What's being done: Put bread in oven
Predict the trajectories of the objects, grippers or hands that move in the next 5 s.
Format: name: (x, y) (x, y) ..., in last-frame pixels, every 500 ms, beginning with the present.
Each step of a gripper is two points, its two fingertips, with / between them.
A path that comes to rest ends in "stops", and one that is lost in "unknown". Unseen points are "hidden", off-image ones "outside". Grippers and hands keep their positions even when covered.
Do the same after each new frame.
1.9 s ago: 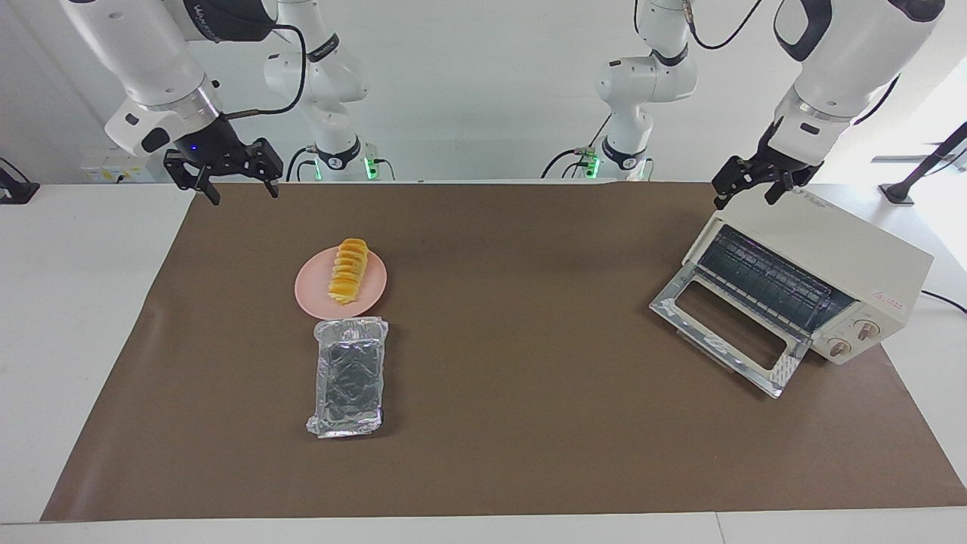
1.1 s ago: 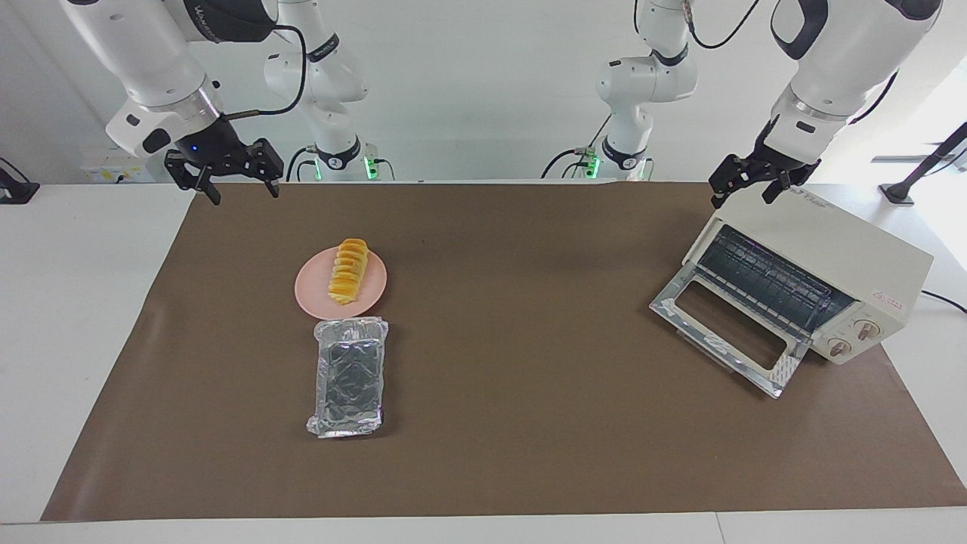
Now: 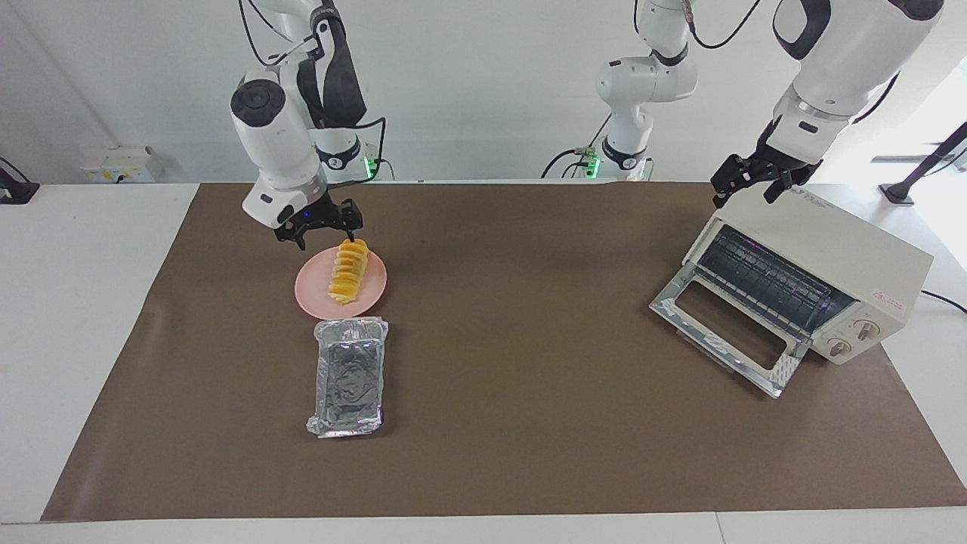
yellow ridged bread: (349, 270) (349, 270) (349, 270) (349, 270) (347, 268) (330, 275) (340, 338) (348, 373) (351, 382) stops
robot's left gripper: (721, 204)/(768, 198) (721, 204)/(768, 198) (721, 204)/(768, 198) (721, 204)/(768, 198) (721, 204)/(768, 198) (722, 204)/(769, 198) (721, 204)/(768, 198) (722, 204)/(769, 199) (721, 204)/(768, 199) (695, 206)/(744, 203) (637, 239)/(683, 235)
robot's right gripper: (317, 264)/(360, 256) (340, 285)/(380, 275) (332, 295)/(371, 285) (340, 297)/(359, 293) (339, 291)/(343, 290) (317, 306)/(321, 305) (342, 372)/(346, 371) (339, 404)/(343, 403) (329, 401)/(355, 393) (297, 399)/(340, 384) (296, 398)/(328, 384)

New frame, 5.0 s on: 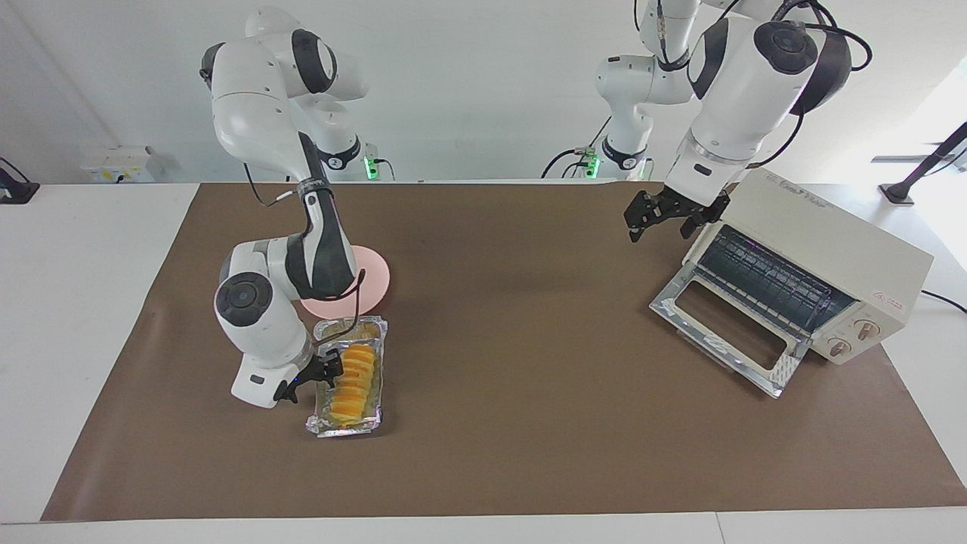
yellow ridged bread: (352, 384) (353, 382) (365, 364) (459, 319) (525, 307) (538, 317) (538, 317) (538, 317) (538, 317) (550, 316) (604, 311)
aluminium foil tray: (349, 378) (350, 375) (363, 357) (461, 310) (529, 298) (539, 308) (539, 308) (539, 308) (539, 309) (553, 308) (605, 302)
robot's left gripper: (637, 239)/(683, 235) (635, 241)/(681, 237) (637, 243)/(683, 238) (645, 244)/(691, 237) (652, 245)/(697, 237) (652, 245)/(697, 238) (649, 248)/(695, 241) (574, 279)/(619, 274) (490, 304)/(531, 302) (494, 308)/(519, 306) (525, 307)/(526, 307)
robot's right gripper: (296, 398)/(329, 384) (321, 387)/(322, 387) (348, 352)/(349, 352) (467, 308)/(468, 307) (504, 317)/(505, 317) (509, 319)/(510, 319) (484, 311)/(509, 308) (362, 315)/(411, 306) (294, 276)/(347, 265) (245, 218)/(300, 211) (222, 213)/(278, 208)

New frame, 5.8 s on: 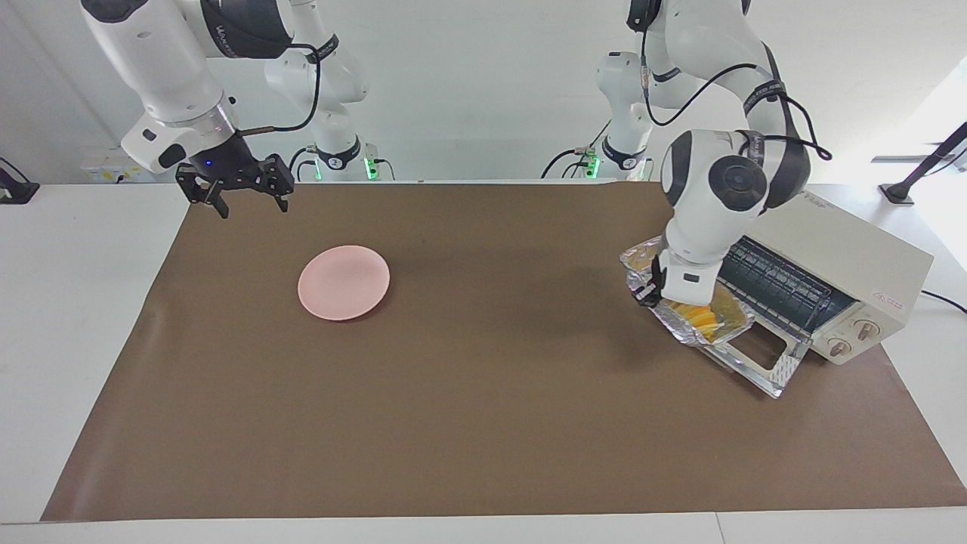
yellow ridged bread: (691, 302) (744, 287) (759, 285) (766, 284) (768, 274) (766, 275) (762, 284) stops
aluminium foil tray: (687, 293) (742, 283) (757, 283) stops
robot's left gripper: (676, 306)/(677, 305) (728, 301)/(728, 300) (751, 302)/(751, 301) (752, 301)/(752, 300) (749, 288)/(750, 288) (742, 290)/(749, 284) (754, 301)/(786, 274) (777, 281)/(807, 253) (764, 211)/(807, 195) (736, 175)/(783, 168) (729, 198)/(776, 192)

